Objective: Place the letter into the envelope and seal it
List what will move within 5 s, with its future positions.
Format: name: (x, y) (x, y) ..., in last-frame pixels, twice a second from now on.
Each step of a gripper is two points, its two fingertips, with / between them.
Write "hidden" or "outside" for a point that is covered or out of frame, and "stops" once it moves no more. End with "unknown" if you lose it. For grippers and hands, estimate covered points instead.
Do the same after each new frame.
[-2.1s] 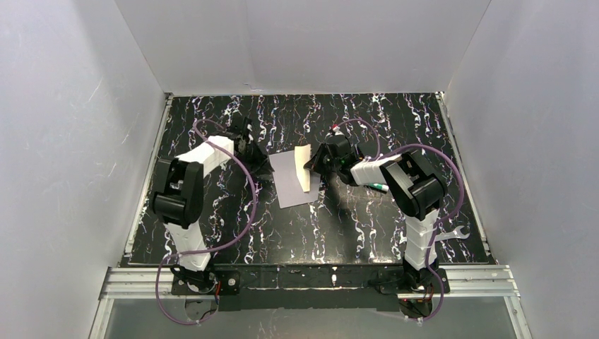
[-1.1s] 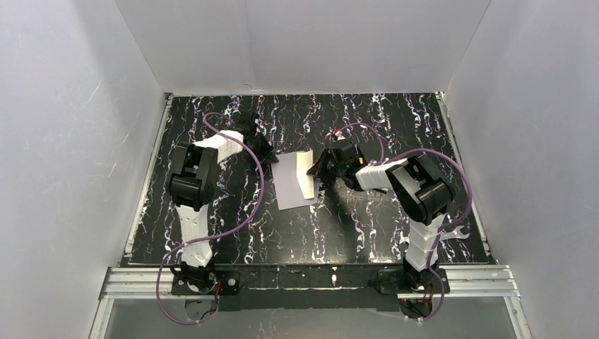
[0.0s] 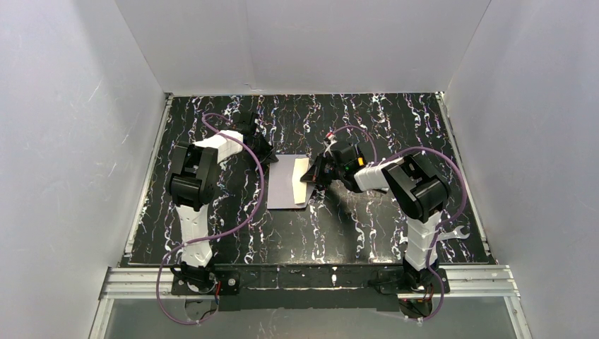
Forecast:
lavender envelope: (290, 182) (290, 182) (290, 182) (289, 180) (287, 179) (287, 177) (291, 175) (299, 175) stops
cream folded letter: (299, 181) (296, 181) (296, 181) (294, 179) (291, 176) (289, 175) (291, 174) (299, 174) stops
robot's left gripper: (277, 160)/(277, 160) (277, 160)/(279, 158) (263, 173)/(273, 166) (268, 193)/(273, 189) (269, 194)/(274, 190) (270, 193)/(274, 189) (269, 192)/(274, 187) (267, 186)/(273, 181) (271, 177)/(278, 170) (276, 178)/(282, 171) (278, 176)/(283, 172)
robot's right gripper: (302, 180)/(302, 180) (296, 178)/(296, 178) (296, 178)/(296, 178) (294, 176)/(294, 176) (292, 174)/(292, 174) (285, 174)/(285, 174) (283, 172)/(292, 172) (294, 172)/(307, 170) (305, 164)/(313, 163) (309, 166)/(312, 167) (304, 168)/(305, 168)

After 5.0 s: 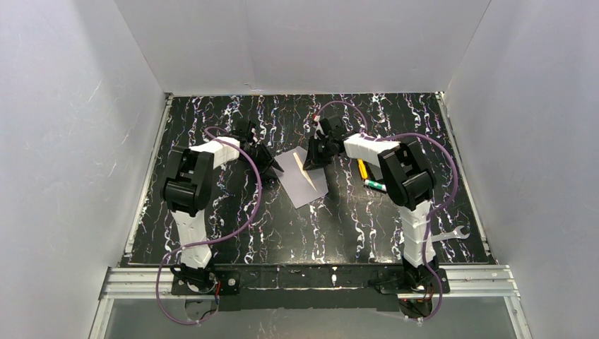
green and white glue stick: (376, 186) (376, 186) (376, 186) (376, 186) (376, 186) (367, 186) (347, 170) (312, 155) (301, 163) (299, 166) (299, 150)
small white glue cap: (367, 183) (367, 183) (367, 183) (367, 183) hidden hidden hidden hidden (308, 171) (307, 172) (309, 155)
robot's left gripper: (278, 176)/(282, 172) (279, 176)/(283, 172) (278, 176)/(283, 171) (258, 165)/(273, 158) (245, 158)/(262, 150) (244, 157)/(259, 147) (264, 150)/(278, 139) (296, 156)/(303, 148) (298, 159)/(302, 155) stops
robot's right gripper: (304, 168)/(304, 168) (301, 169)/(301, 169) (302, 158)/(309, 160) (351, 151)/(366, 153) (369, 188)/(384, 184) (371, 190)/(374, 189) (342, 174)/(345, 172) (305, 160)/(307, 158) (299, 166)/(300, 163) (295, 165)/(297, 163) (293, 163)/(301, 154)

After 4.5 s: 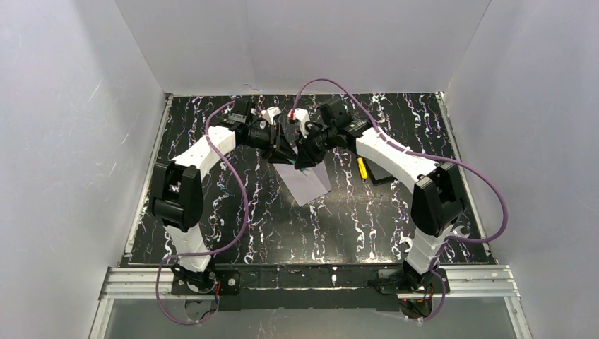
green and white glue stick: (299, 166) (299, 148) (301, 123) (301, 104) (299, 99) (292, 104) (265, 100) (272, 116) (278, 135) (280, 137) (284, 138)
small white glue cap: (307, 172) (309, 154) (311, 126) (312, 107) (310, 102) (314, 108) (340, 108) hidden hidden (352, 181) (352, 181)
robot's left gripper: (296, 163)/(299, 160) (298, 156)/(299, 155) (296, 116)/(297, 114) (296, 99)/(297, 97) (295, 96)/(295, 93) (290, 108)/(291, 105) (261, 98)/(261, 95) (266, 118)/(267, 116) (273, 133)/(274, 131) (275, 134)/(277, 132) (279, 134)/(280, 132)
robot's right gripper: (295, 166)/(297, 163) (295, 162)/(303, 152) (310, 107)/(313, 116) (311, 97)/(309, 104) (308, 97)/(307, 99) (309, 109)/(309, 110) (335, 109)/(335, 110) (335, 166)/(338, 166) (346, 183)/(358, 182) (326, 161)/(343, 158) (293, 150)/(302, 139)

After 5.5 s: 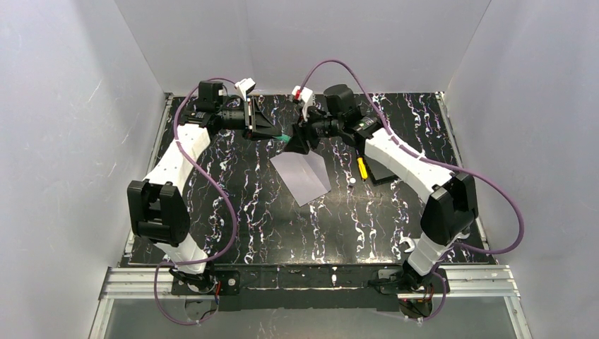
green and white glue stick: (283, 139) (282, 133) (280, 114) (286, 124) (290, 131) (287, 131) (282, 128) (288, 136) (289, 140) (287, 137) (285, 134)
robot's left gripper: (281, 135)/(282, 133) (279, 130)/(282, 126) (285, 117)/(287, 116) (289, 124)/(291, 124) (294, 130)/(295, 132) (290, 129)/(291, 130) (276, 129)/(278, 132) (285, 141)/(287, 143) (290, 150)/(291, 152) (289, 146)/(290, 148) (281, 134)/(283, 137)
robot's right gripper: (284, 148)/(288, 141) (280, 142)/(282, 140) (275, 126)/(278, 125) (283, 129)/(293, 125) (285, 119)/(290, 114) (284, 117)/(286, 116) (282, 123)/(285, 125) (285, 129)/(296, 134) (285, 135)/(290, 134) (290, 138)/(291, 137) (286, 128)/(289, 130)

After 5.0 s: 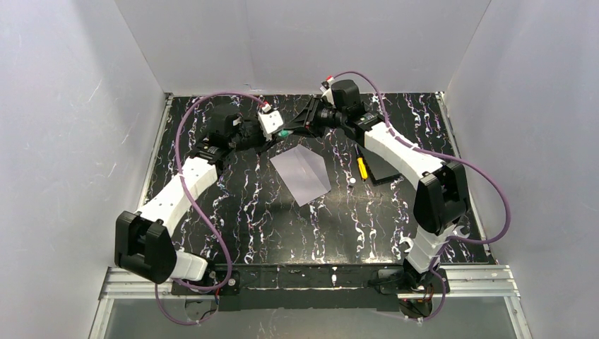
robot's left gripper: (281, 133)/(282, 136) (288, 134)/(289, 137) (289, 141)/(291, 144) (283, 139)/(288, 145) (288, 144)/(290, 147) (290, 145)/(290, 146) (289, 143)/(290, 145) (289, 142)/(290, 144) (250, 126)/(272, 134) (254, 149)/(264, 141) (286, 148)/(288, 146)
robot's right gripper: (287, 128)/(289, 130) (284, 126)/(295, 134) (288, 135)/(290, 136) (291, 131)/(294, 133) (289, 129)/(291, 131) (286, 129)/(294, 135) (285, 134)/(289, 137) (283, 135)/(286, 137) (293, 127)/(296, 127) (298, 152)/(302, 151) (301, 168)/(305, 166)

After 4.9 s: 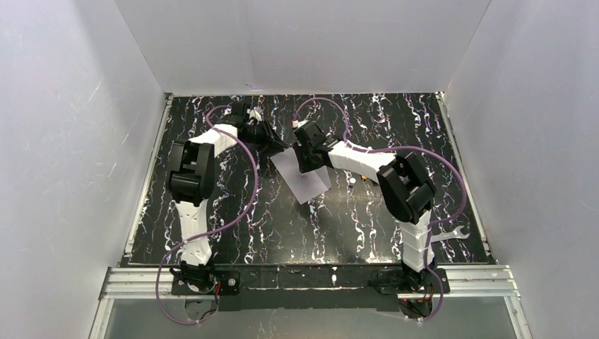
green and white glue stick: hidden hidden hidden hidden hidden hidden hidden hidden hidden (341, 161) (347, 176)
robot's left gripper: (284, 149)/(287, 147) (289, 155)/(289, 154) (287, 156)/(288, 156) (287, 156)/(287, 156) (286, 155)/(286, 155) (286, 154)/(286, 154) (285, 153)/(286, 153) (286, 153)/(286, 153) (289, 150)/(289, 150) (281, 148)/(292, 140) (250, 160)/(273, 150)
robot's right gripper: (301, 170)/(306, 168) (300, 167)/(304, 165) (298, 162)/(302, 160) (292, 155)/(296, 153) (298, 165)/(303, 163) (296, 162)/(300, 160) (291, 157)/(295, 155) (298, 162)/(302, 160) (304, 156)/(308, 155) (336, 156)/(339, 158) (341, 173)/(344, 176)

